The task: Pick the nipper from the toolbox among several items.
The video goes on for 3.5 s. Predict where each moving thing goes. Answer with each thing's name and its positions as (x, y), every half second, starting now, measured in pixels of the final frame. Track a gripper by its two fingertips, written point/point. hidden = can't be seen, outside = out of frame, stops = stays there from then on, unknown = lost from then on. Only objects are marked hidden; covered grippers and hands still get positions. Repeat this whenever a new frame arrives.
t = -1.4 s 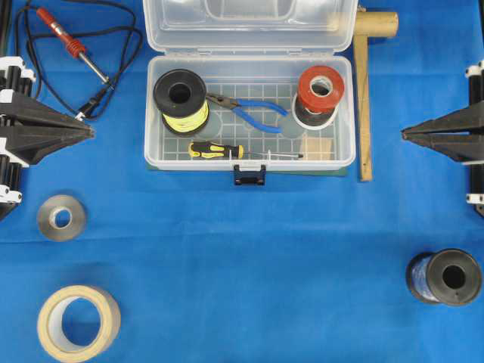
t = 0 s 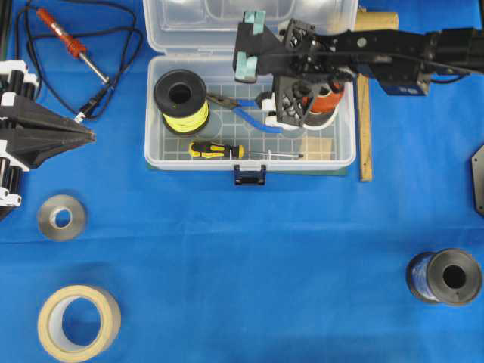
blue-handled nipper: (249, 112) (249, 112) (246, 104) (249, 130) (238, 198) (244, 238) (247, 246) (248, 247)
robot's right gripper: (254, 103)/(263, 70) (254, 111)/(260, 86) (255, 99)/(258, 89) (262, 66)/(265, 54) (257, 196)/(257, 182) (255, 245)/(256, 233) (260, 260)/(264, 219) (278, 226)/(280, 171)

